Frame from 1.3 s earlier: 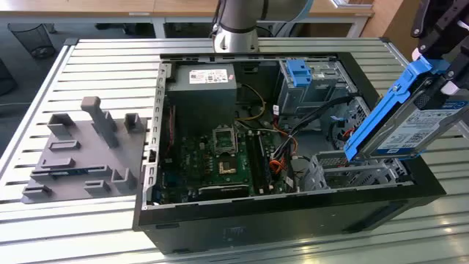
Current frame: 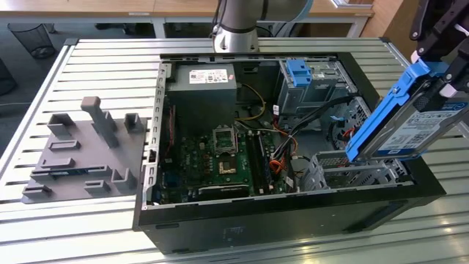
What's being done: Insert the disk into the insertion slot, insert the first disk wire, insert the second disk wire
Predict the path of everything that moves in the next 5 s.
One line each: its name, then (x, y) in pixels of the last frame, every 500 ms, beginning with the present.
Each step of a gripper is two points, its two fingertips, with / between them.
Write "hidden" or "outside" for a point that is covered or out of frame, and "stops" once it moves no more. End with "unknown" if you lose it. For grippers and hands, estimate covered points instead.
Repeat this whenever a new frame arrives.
hard disk in blue caddy: (418, 115) (414, 116) (410, 117) (406, 118) (401, 119) (396, 120) (391, 122) (386, 122) (383, 121) (380, 123) (378, 124)
gripper: (408, 88)/(422, 105) (407, 90)/(421, 107) (401, 92)/(415, 109) (394, 93)/(407, 111) (389, 94)/(401, 112) (383, 96)/(395, 113) (378, 99)/(390, 115) (374, 98)/(385, 114) (371, 99)/(382, 115) (369, 101)/(379, 116) (367, 102)/(377, 118)

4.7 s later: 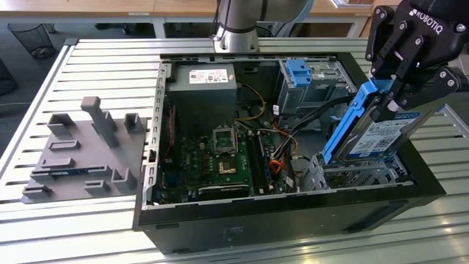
hard disk in blue caddy: (379, 123) (377, 124) (375, 125) (373, 126) (372, 128) (370, 129) (369, 131) (368, 133) (366, 135) stops
gripper: (368, 101)/(378, 117) (366, 103)/(376, 118) (364, 104)/(374, 120) (362, 105)/(372, 121) (361, 107)/(371, 122) (360, 108)/(369, 124) (359, 110)/(368, 126) (358, 113)/(366, 128) (356, 114)/(365, 130) (355, 116)/(364, 131) (354, 118)/(363, 133)

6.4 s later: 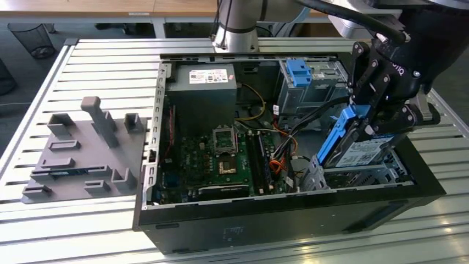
hard disk in blue caddy: (361, 142) (360, 143) (360, 145) (359, 146) (358, 148) (357, 149) (357, 150) (356, 151) stops
gripper: (351, 122)/(359, 137) (350, 124)/(358, 139) (349, 126)/(357, 141) (348, 128)/(356, 143) (347, 129)/(355, 144) (346, 130)/(354, 145) (346, 132)/(353, 146) (345, 133)/(352, 148) (344, 134)/(351, 149) stops

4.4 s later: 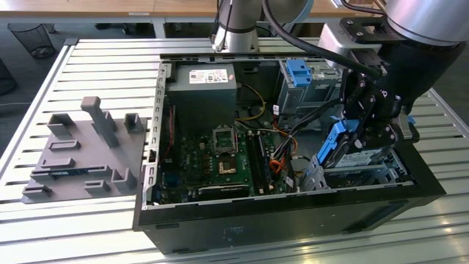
hard disk in blue caddy: (355, 153) (354, 153) (354, 154) (353, 155) (353, 156) (352, 157) (351, 158) (351, 159) (350, 160) stops
gripper: (344, 135)/(351, 150) (343, 136)/(350, 151) (342, 137)/(349, 152) (342, 138)/(349, 153) (341, 139)/(348, 154) (340, 140)/(347, 154) (340, 141)/(347, 155) (339, 142)/(346, 157) (338, 143)/(345, 158) stops

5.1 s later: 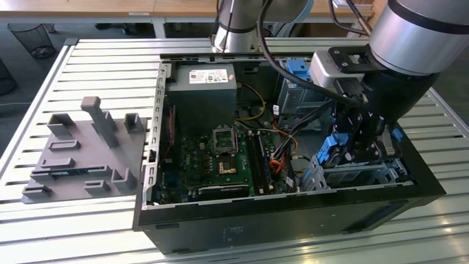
hard disk in blue caddy: (348, 162) (342, 171) (339, 175) stops
gripper: (336, 146)/(343, 161) (335, 145)/(344, 163) (335, 145)/(344, 163) (338, 150)/(341, 158) (340, 153)/(340, 153) (340, 152)/(340, 152) (341, 151)/(341, 152) (341, 151)/(341, 151) (342, 151)/(342, 151) (345, 151)/(346, 151) (350, 150)/(350, 150)

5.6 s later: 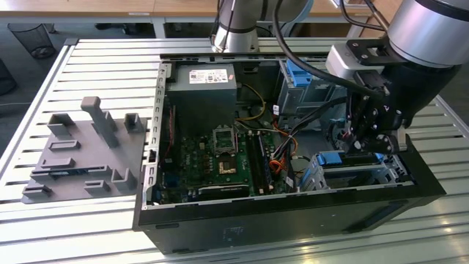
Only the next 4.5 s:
gripper: (351, 149)/(351, 149) (354, 145)/(354, 145) (355, 142)/(355, 142) (364, 139)/(364, 139) (367, 137)/(367, 137) (366, 137)/(367, 138) (366, 138)/(366, 138) (365, 138)/(366, 138) (364, 132)/(364, 132) (363, 130)/(363, 133)

